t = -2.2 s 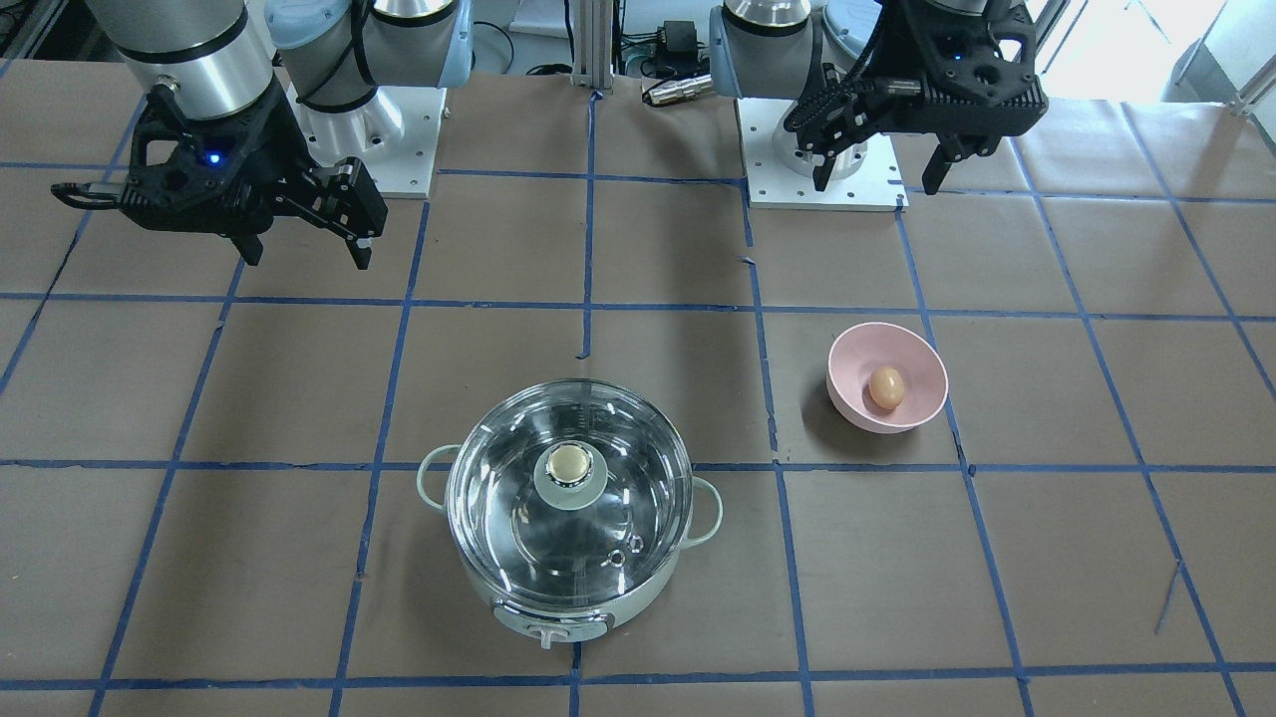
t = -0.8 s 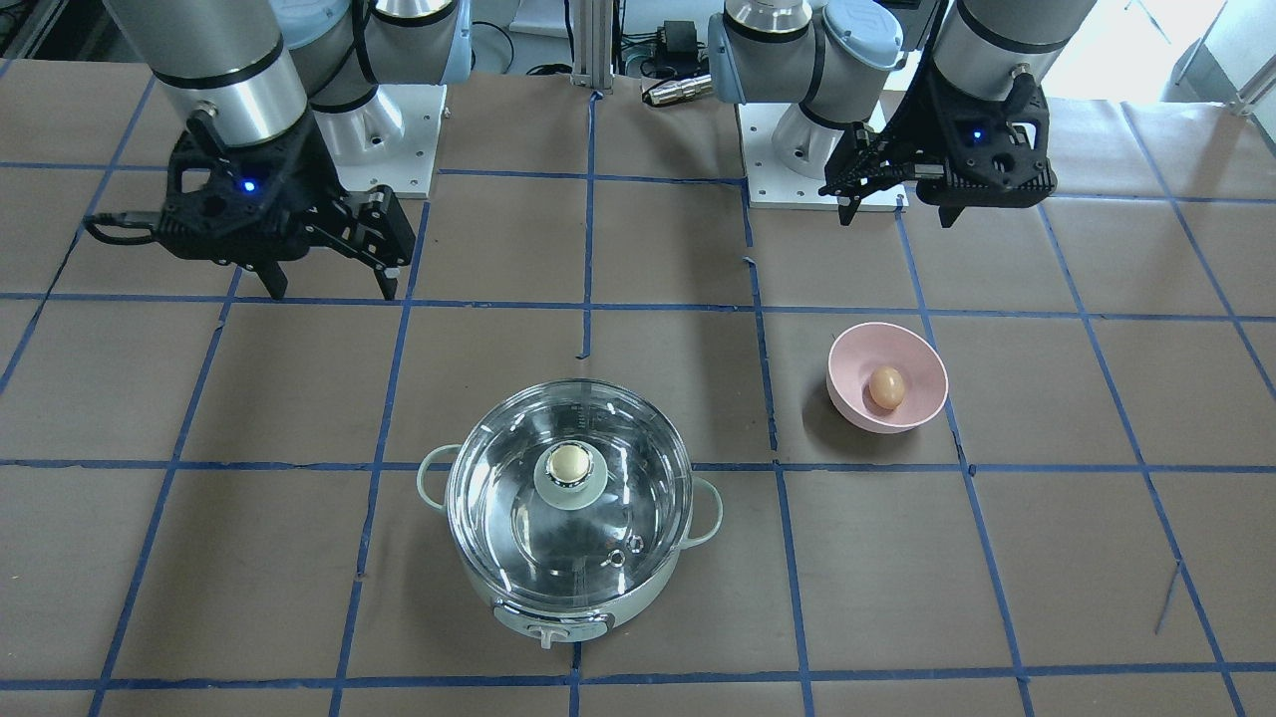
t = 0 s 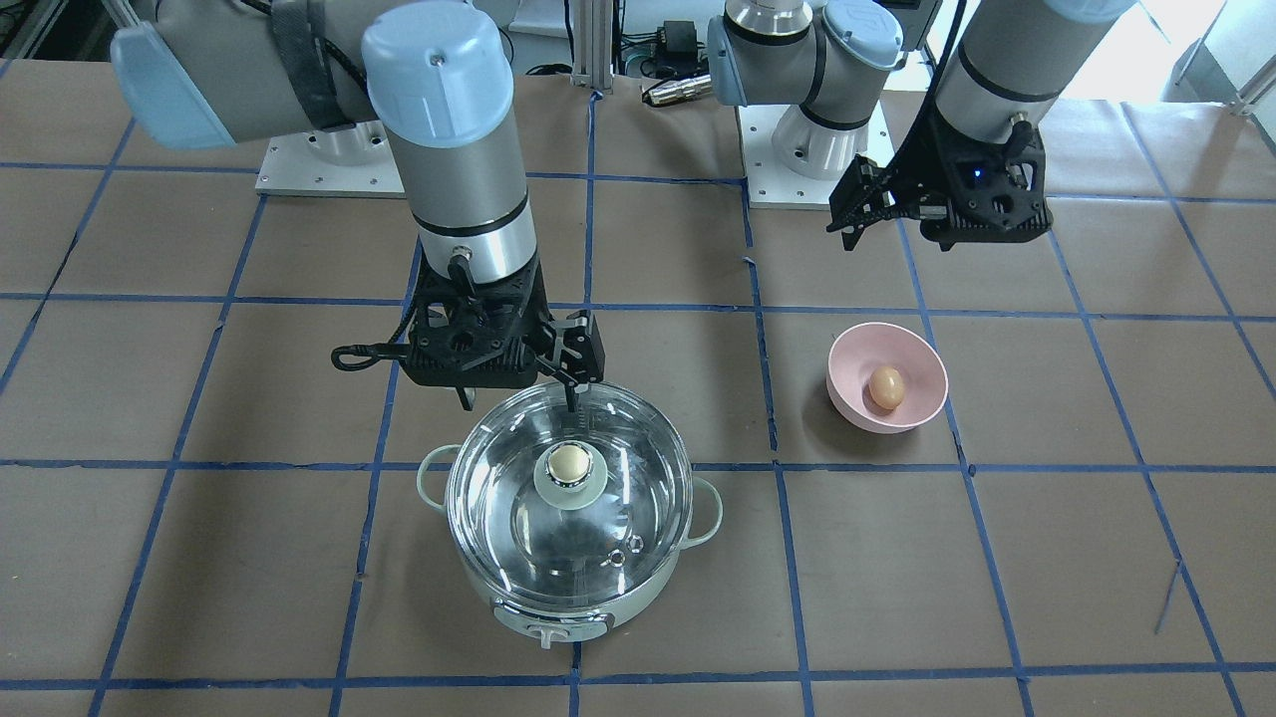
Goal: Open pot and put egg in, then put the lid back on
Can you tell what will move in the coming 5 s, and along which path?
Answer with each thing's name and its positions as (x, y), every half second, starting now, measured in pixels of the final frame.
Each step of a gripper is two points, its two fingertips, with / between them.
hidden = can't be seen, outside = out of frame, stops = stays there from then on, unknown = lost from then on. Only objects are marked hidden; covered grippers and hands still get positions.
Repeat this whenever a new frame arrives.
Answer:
glass pot lid: (570, 494) (570, 494) (570, 494) (570, 494) (544, 481) (504, 462) (464, 443) (417, 411) (365, 370) (313, 329) (288, 309)
robot's left gripper: (935, 266)/(852, 268) (932, 310)/(858, 311) (923, 335)/(854, 327) (925, 349)/(857, 344) (918, 365)/(853, 361) (914, 368)/(850, 365) (905, 371)/(843, 369) (903, 376)/(842, 374) stops
robot's right gripper: (581, 424)/(487, 420) (593, 470)/(505, 464) (598, 478)/(515, 471) (610, 475)/(532, 469) (597, 478)/(546, 474) (587, 470)/(539, 468) (500, 418)/(446, 416) (364, 333)/(307, 330) (298, 288)/(239, 286) (306, 280)/(249, 279) (310, 283)/(254, 283)

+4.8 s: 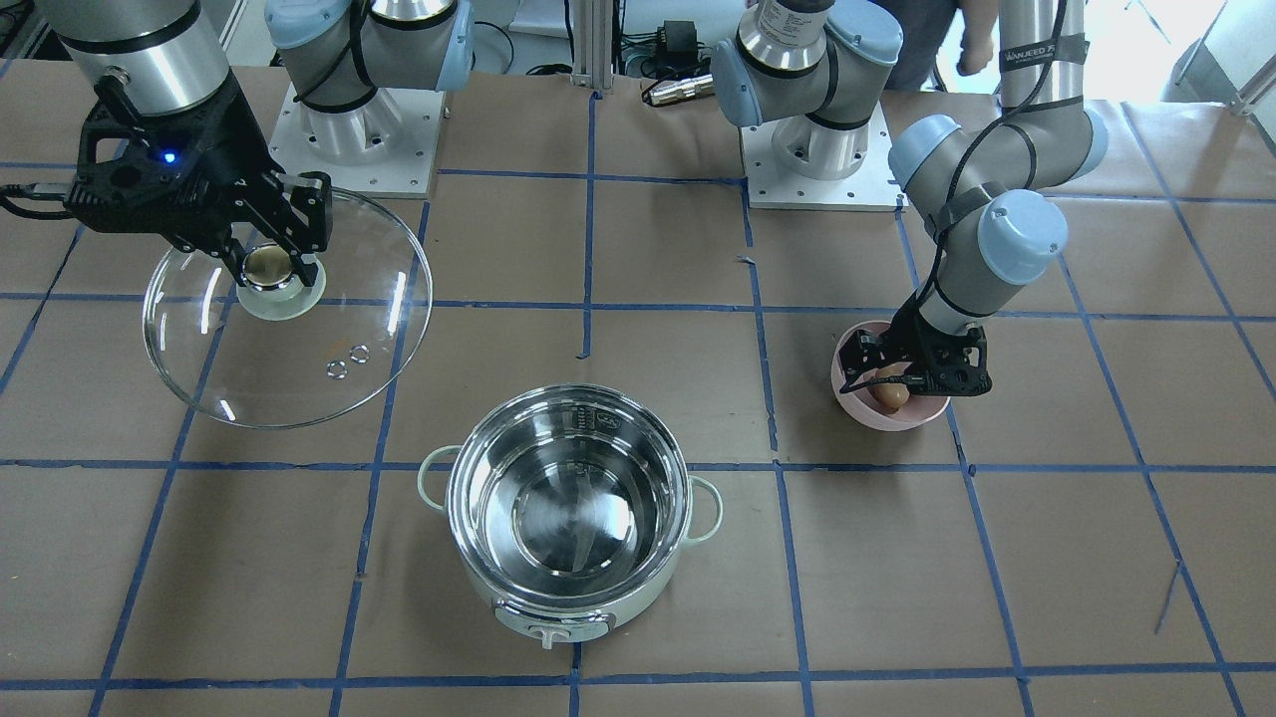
brown egg: (891, 388) (890, 388) (887, 388) (880, 388) (878, 388) (880, 389) (884, 391) (888, 392) (891, 386) (893, 376) (793, 384)
robot's left gripper: (903, 379)/(848, 378) (901, 379)/(848, 379) (901, 383)/(848, 382) (895, 388)/(845, 387) (892, 389)/(849, 388) (884, 388)/(849, 387) (881, 388)/(851, 387) (891, 391)/(860, 390) (916, 388)/(884, 387) (920, 379)/(882, 378) (798, 370)/(756, 372)

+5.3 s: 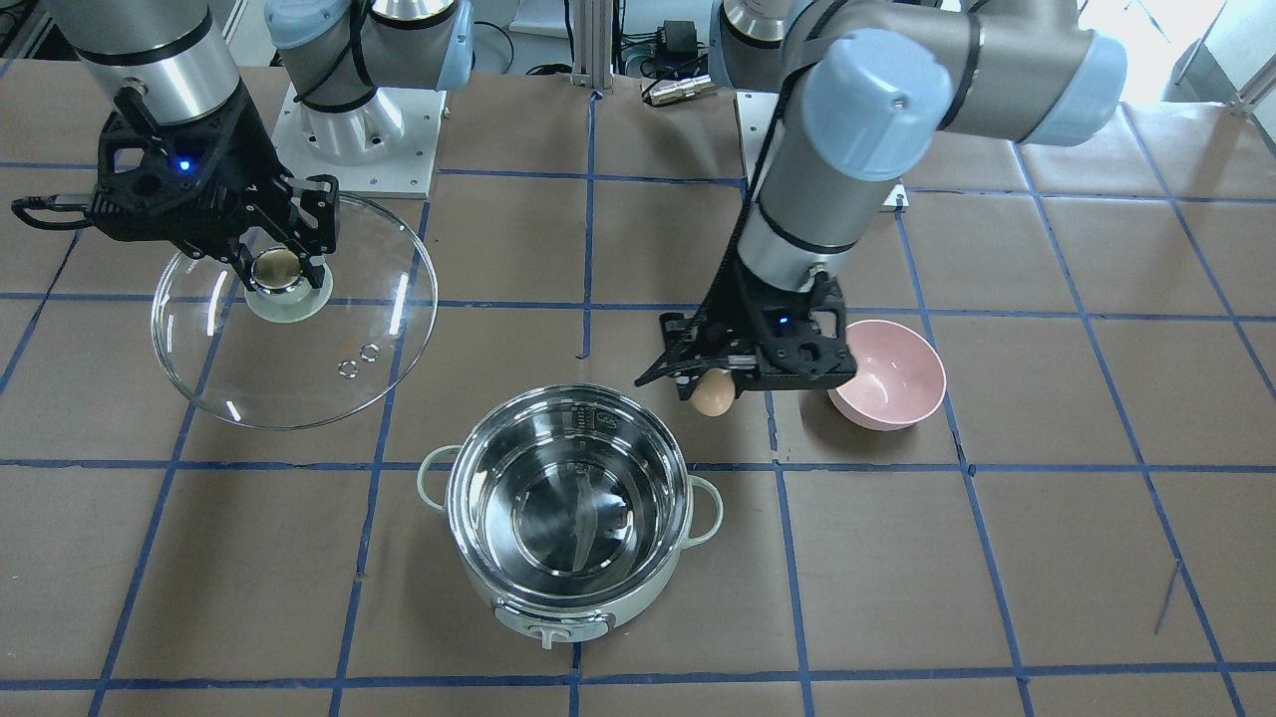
glass pot lid: (293, 313) (294, 317) (295, 322) (323, 327) (360, 332) (430, 373) (530, 445) (556, 471) (569, 488) stops
brown egg: (714, 392) (676, 448) (639, 505) (633, 521) stops
robot's left gripper: (704, 403)/(661, 403) (657, 471)/(613, 465) (654, 494)/(610, 487) (670, 494)/(599, 482) (736, 452)/(652, 444) (879, 313)/(795, 315) (923, 229)/(833, 229) (915, 211)/(823, 214) (924, 205)/(827, 209) (934, 225)/(835, 227) (928, 228)/(829, 227)
robot's right gripper: (316, 284)/(260, 286) (312, 294)/(257, 295) (315, 295)/(259, 296) (316, 298)/(261, 299) (341, 295)/(287, 296) (476, 343)/(423, 347) (561, 420)/(510, 425) (578, 459)/(528, 464) (593, 466)/(545, 470) stops

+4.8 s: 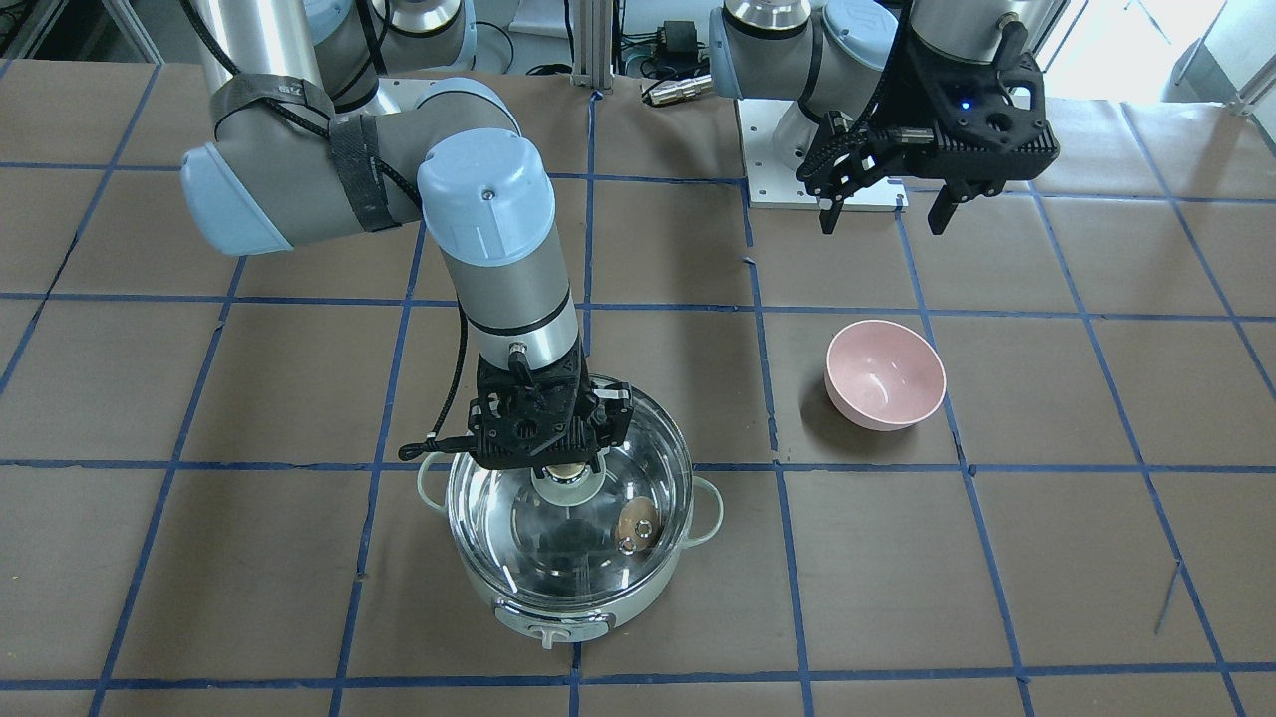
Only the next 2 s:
robot's right gripper: (592, 469)/(543, 473) (597, 467)/(537, 472) (555, 432)/(479, 436) (389, 335)/(287, 332) (352, 254)/(253, 255)

